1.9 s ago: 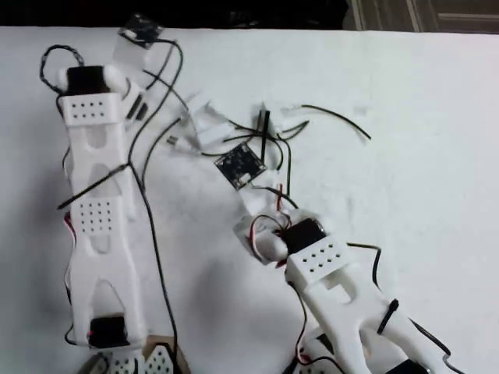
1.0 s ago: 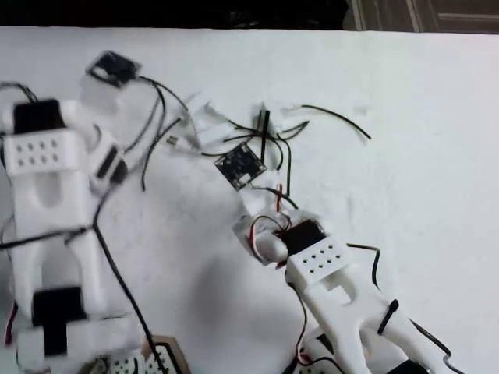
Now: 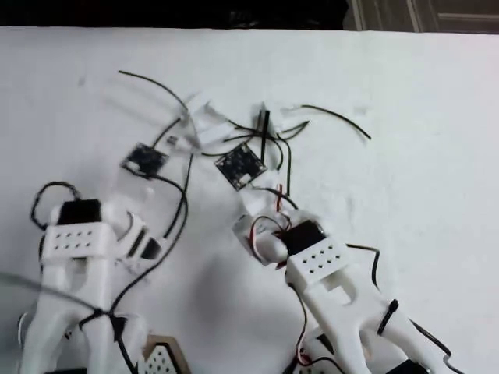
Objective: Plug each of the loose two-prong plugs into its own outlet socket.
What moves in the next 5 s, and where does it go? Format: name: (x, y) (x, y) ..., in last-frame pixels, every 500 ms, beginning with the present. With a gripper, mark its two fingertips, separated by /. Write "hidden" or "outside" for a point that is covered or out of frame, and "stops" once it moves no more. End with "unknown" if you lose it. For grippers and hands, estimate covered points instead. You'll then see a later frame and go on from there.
white plug with curved black cord: (195, 146) (195, 146) (195, 146) (195, 146) (193, 152) hidden hidden hidden (269, 203) stops
white plug with thick black cord: (260, 196) (260, 196) (262, 191) (264, 187) (269, 184) (265, 183) (262, 182) stops
left gripper: (157, 254)/(133, 242) (130, 251)/(96, 247) (130, 254)/(97, 251) (132, 258)/(100, 255) stops
right gripper: (241, 229)/(260, 213) (210, 195)/(237, 174) (196, 179)/(219, 158) (182, 164)/(201, 144) (180, 161)/(192, 145) (166, 123)/(186, 112) (181, 125)/(205, 116) (223, 165)/(248, 154) (261, 201)/(285, 187) (270, 218)/(286, 189) (279, 232)/(284, 186)

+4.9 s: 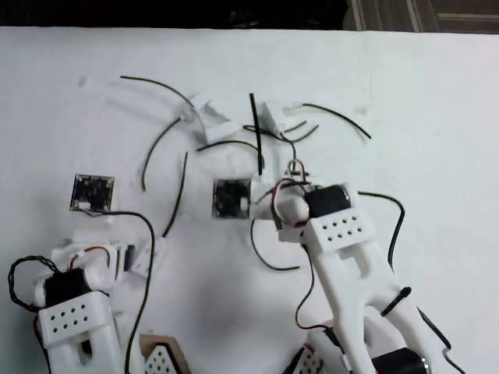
white plug with curved black cord: (269, 203) (264, 211) (258, 218) (258, 219) (258, 219) (262, 223) (267, 227) (280, 235) (277, 245) (276, 247) (276, 234)
right gripper: (279, 232)/(285, 185) (276, 233)/(280, 189) (273, 234)/(275, 193) (273, 235)/(275, 195) (273, 236)/(275, 197) (272, 235)/(274, 205) (270, 235)/(273, 215) (282, 243)/(289, 226) (277, 254)/(287, 238) (275, 256)/(286, 240) (275, 246)/(287, 229)

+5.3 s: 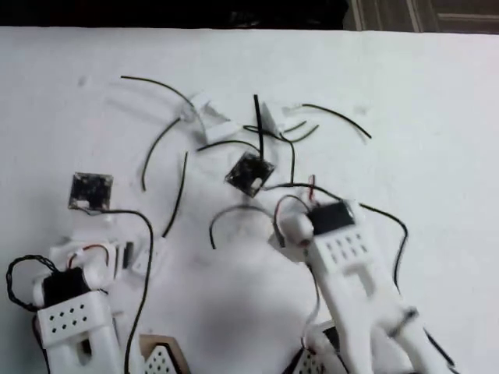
white plug with curved black cord: (277, 224) (243, 196) (223, 212) (218, 219) (230, 219) (244, 218) (245, 217) (246, 217) (246, 217) (247, 222) (227, 226)
white outlet socket with black cord: (154, 250) (154, 250) (154, 250) (154, 250) (154, 250) (154, 250) (154, 250) (170, 235) (211, 210) (216, 208) (221, 205)
left gripper: (131, 254)/(100, 252) (130, 189)/(117, 195) (198, 201)/(183, 205) (224, 233)/(211, 225) (192, 235)/(178, 225) (149, 231)/(131, 221) (161, 257)/(139, 245) (175, 251)/(155, 236) (220, 220)/(199, 207) (203, 197)/(182, 185) (153, 223)/(132, 218)
right gripper: (275, 238)/(287, 221) (239, 206)/(255, 194) (215, 216)/(228, 205) (211, 220)/(222, 207) (222, 213)/(233, 203) (237, 204)/(248, 197) (239, 202)/(250, 196) (239, 202)/(250, 196) (239, 202)/(250, 196) (242, 211)/(254, 203) (223, 221)/(236, 211)

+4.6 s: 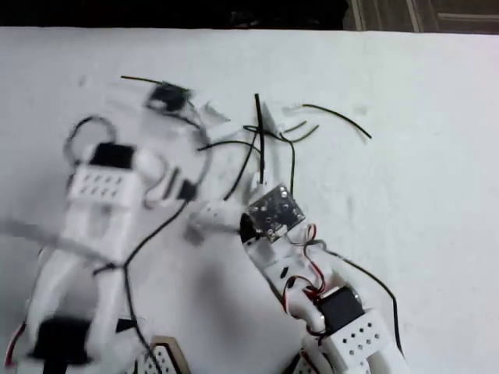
white plug with curved black cord: (248, 224) (222, 227) (205, 221) (197, 215) (192, 213) (187, 211) (188, 212) (192, 217) (196, 223) (201, 222) (196, 219)
white outlet socket with black cord: (215, 210) (223, 204) (225, 202) (224, 202) (223, 203) (221, 205) (222, 206) (222, 209) (223, 213) (227, 213) (229, 209)
left gripper: (196, 193)/(175, 182) (142, 231)/(121, 228) (124, 245)/(104, 246) stops
right gripper: (243, 213)/(255, 205) (218, 223)/(232, 213) (201, 224)/(215, 211) (192, 221)/(206, 206) (187, 221)/(203, 206) (183, 221)/(199, 205) (185, 223)/(200, 206) (191, 228)/(205, 211) (196, 233)/(211, 216) (199, 233)/(216, 214) (191, 224)/(221, 184)

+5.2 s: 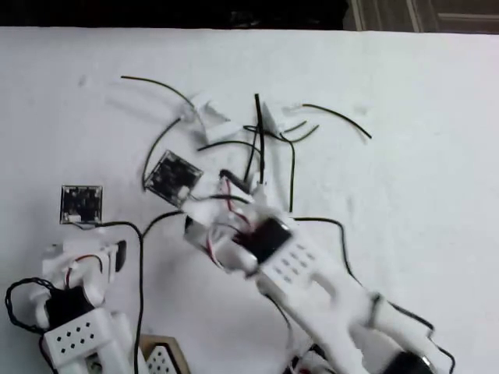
white plug with curved black cord: (193, 217) (192, 226) (190, 227) (194, 179) (183, 179) stops
white outlet socket with black cord: (229, 207) (224, 215) (224, 215) (227, 177) (218, 175) stops
left gripper: (125, 246)/(105, 248) (125, 246)/(105, 248) (125, 246)/(105, 248) (125, 246)/(105, 248) (123, 239)/(105, 242) (143, 217)/(136, 221) (153, 233)/(145, 234) (163, 249)/(155, 248) (172, 262)/(162, 259) stops
right gripper: (188, 220)/(223, 171) (214, 264)/(249, 228) (206, 264)/(222, 245) (207, 203)/(220, 190) (236, 213)/(249, 201) (278, 212)/(288, 208) (283, 230)/(293, 226) (289, 249)/(298, 245) (294, 263)/(304, 259) (300, 262)/(309, 259) (302, 262)/(311, 259)

